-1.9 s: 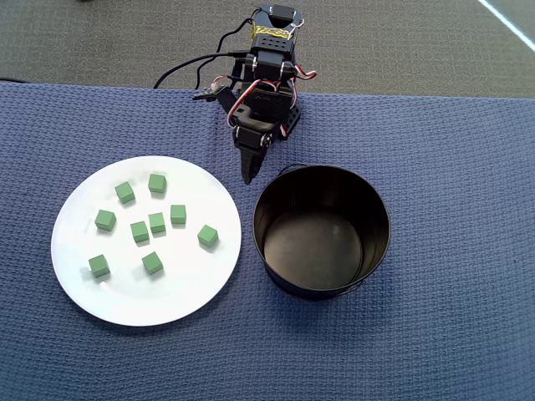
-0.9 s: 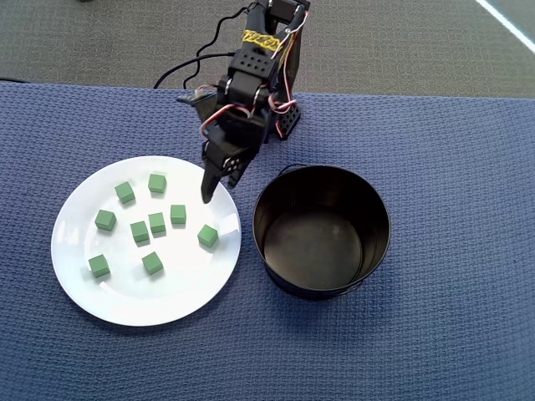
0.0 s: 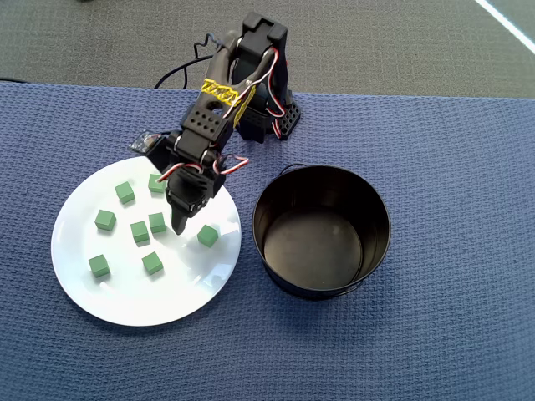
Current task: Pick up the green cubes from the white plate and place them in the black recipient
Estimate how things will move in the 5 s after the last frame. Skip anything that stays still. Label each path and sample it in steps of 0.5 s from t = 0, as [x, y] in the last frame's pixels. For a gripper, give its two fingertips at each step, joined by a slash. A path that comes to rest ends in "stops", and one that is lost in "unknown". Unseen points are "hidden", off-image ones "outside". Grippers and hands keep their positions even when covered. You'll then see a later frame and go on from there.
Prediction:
green cube: [207, 236] [207, 236] [207, 236] [207, 235] [210, 222] [234, 204] [312, 237] [321, 255] stops
gripper: [202, 210]/[188, 227] [205, 220]/[192, 238] [215, 225]/[204, 242] [214, 233]/[211, 237] [203, 220]/[201, 222] [247, 202]/[245, 205] [317, 219]/[314, 239] [233, 217]/[231, 226] [154, 241]/[163, 256] [141, 249]/[151, 265] [141, 252]/[151, 267]

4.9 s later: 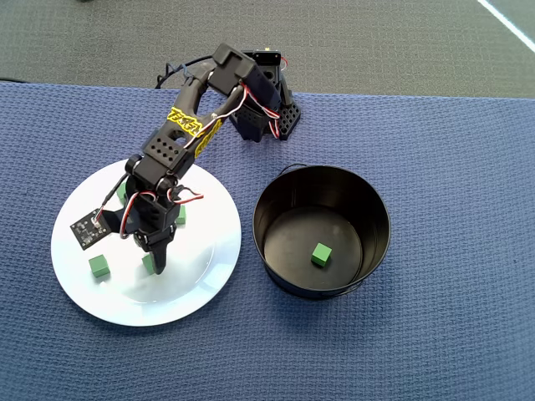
green cube: [152, 263] [150, 261] [148, 246] [206, 217] [292, 216] [289, 258] [288, 267] stops
gripper: [142, 251]/[152, 266] [140, 255]/[147, 266] [137, 255]/[138, 258] [194, 206]/[194, 208] [296, 209]/[298, 211] [265, 205]/[269, 212] [125, 238]/[132, 248] [96, 247]/[113, 270] [82, 255]/[104, 284] [84, 254]/[97, 277] [88, 257]/[96, 273]

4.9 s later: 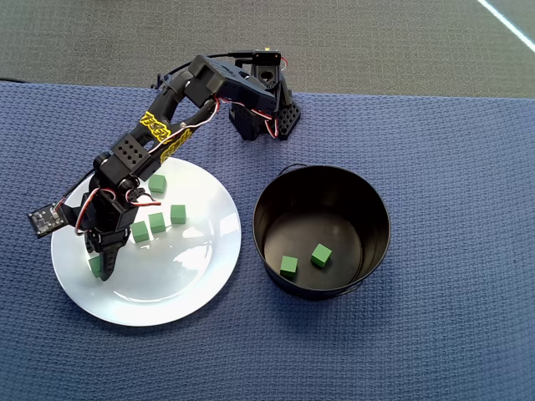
green cube: [99, 266] [96, 254] [163, 233] [274, 215] [331, 223] [339, 231] stops
gripper: [88, 257]/[97, 273] [86, 257]/[88, 260] [127, 230]/[127, 232] [297, 217]/[298, 219] [317, 208]/[341, 229] [222, 205]/[224, 208] [190, 192]/[189, 195] [169, 176]/[167, 181] [162, 177]/[157, 189] [168, 174]/[165, 190] [171, 172]/[171, 188]

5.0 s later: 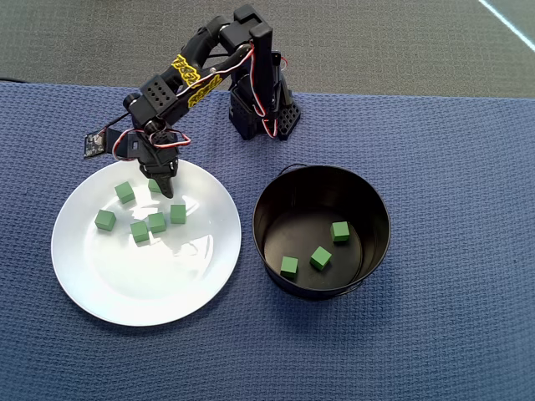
green cube: [157, 183] [157, 183] [157, 180] [163, 177] [219, 188] [266, 204] [308, 221] [316, 225] stops
gripper: [171, 172]/[171, 188] [158, 175]/[157, 191] [153, 178]/[153, 181] [155, 174]/[154, 177] [203, 180]/[202, 182] [296, 193]/[297, 196] [269, 189]/[278, 216] [175, 184]/[180, 211] [142, 175]/[158, 198] [118, 167]/[141, 185] [110, 177]/[130, 195]

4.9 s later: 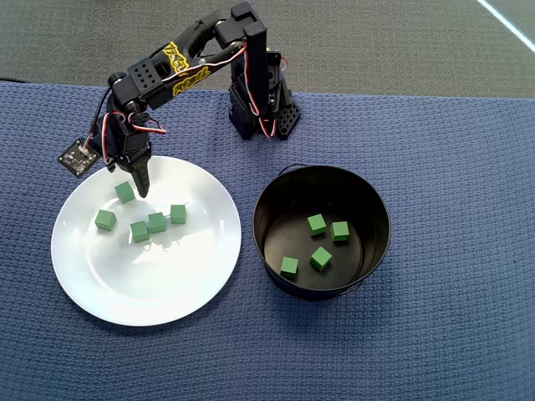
green cube: [125, 192] [125, 192] [125, 192] [125, 192] [136, 183] [198, 184] [270, 210] [295, 232] [293, 222] stops
gripper: [111, 175]/[132, 193] [113, 181]/[128, 201] [117, 186]/[128, 206] [113, 192]/[118, 201] [123, 185]/[124, 187] [174, 179]/[175, 182] [271, 203]/[273, 205] [281, 208]/[300, 237] [160, 194]/[153, 204] [131, 211]/[119, 227] [117, 210]/[107, 228]

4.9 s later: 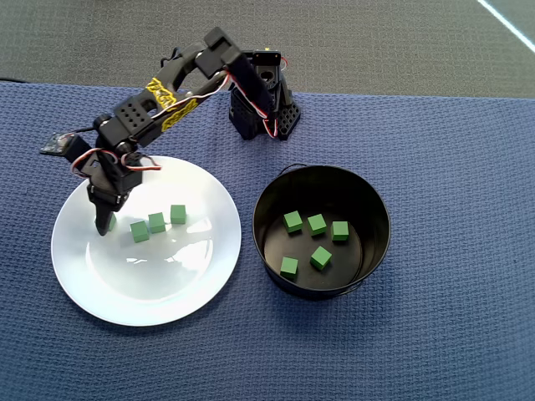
green cube: [105, 221] [105, 221] [106, 218] [119, 207] [192, 201] [294, 204] [298, 236] [299, 249] stops
gripper: [120, 210]/[109, 228] [112, 213]/[103, 231] [110, 212]/[103, 226] [112, 205]/[110, 208] [185, 192]/[184, 195] [293, 201]/[294, 204] [282, 194]/[291, 219] [155, 215]/[155, 228] [118, 226]/[130, 245] [115, 225]/[129, 245] [128, 220]/[135, 245]

